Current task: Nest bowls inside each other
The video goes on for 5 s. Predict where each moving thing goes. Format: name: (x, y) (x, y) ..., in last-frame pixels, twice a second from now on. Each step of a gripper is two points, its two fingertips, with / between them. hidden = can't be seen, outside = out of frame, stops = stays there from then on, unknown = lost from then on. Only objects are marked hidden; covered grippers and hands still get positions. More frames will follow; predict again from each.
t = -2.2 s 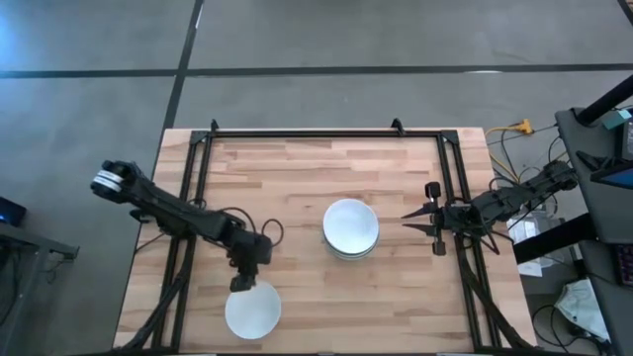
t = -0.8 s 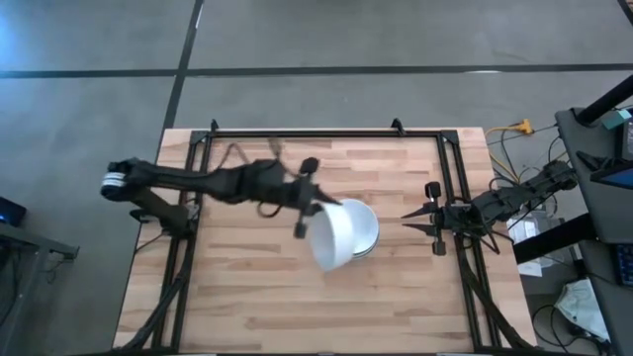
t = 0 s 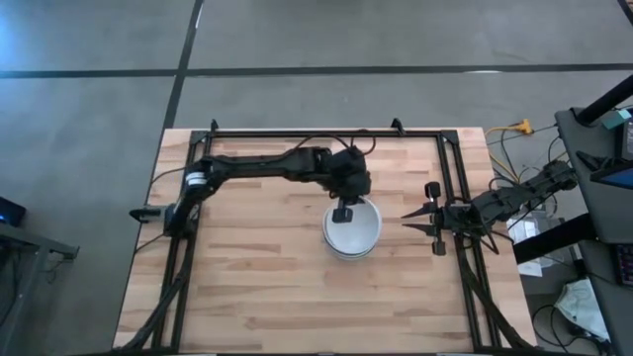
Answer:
robot's left gripper: (364, 201)/(364, 202) (361, 188)/(359, 198) (348, 181)/(346, 193) (341, 186)/(339, 199) (334, 190)/(333, 203) (334, 196)/(333, 209) (332, 206)/(330, 219) (338, 212)/(336, 225) (335, 207)/(333, 220) (301, 212)/(300, 216) (264, 193)/(264, 193)
robot's right gripper: (402, 224)/(401, 219) (402, 224)/(401, 219) (389, 216)/(389, 211) (360, 211)/(360, 207) (361, 213)/(361, 208) (361, 218)/(360, 215) (362, 222)/(361, 219) (362, 222)/(362, 219) (361, 220)/(361, 216) (387, 213)/(386, 210) (411, 191)/(411, 191)

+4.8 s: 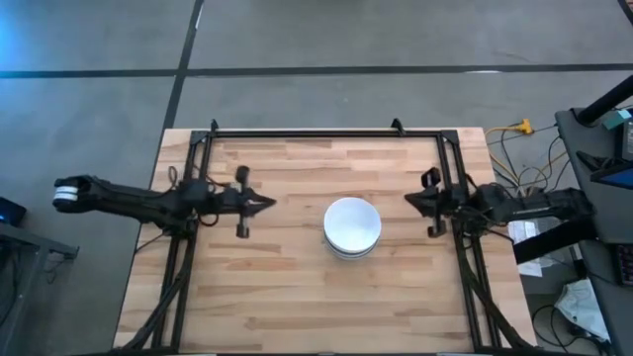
robot's left gripper: (276, 201)/(276, 201) (249, 196)/(249, 196) (253, 210)/(253, 210) (257, 215)/(257, 215) stops
robot's right gripper: (404, 197)/(404, 197) (410, 197)/(410, 197) (399, 217)/(399, 217) (395, 219)/(395, 219) stops

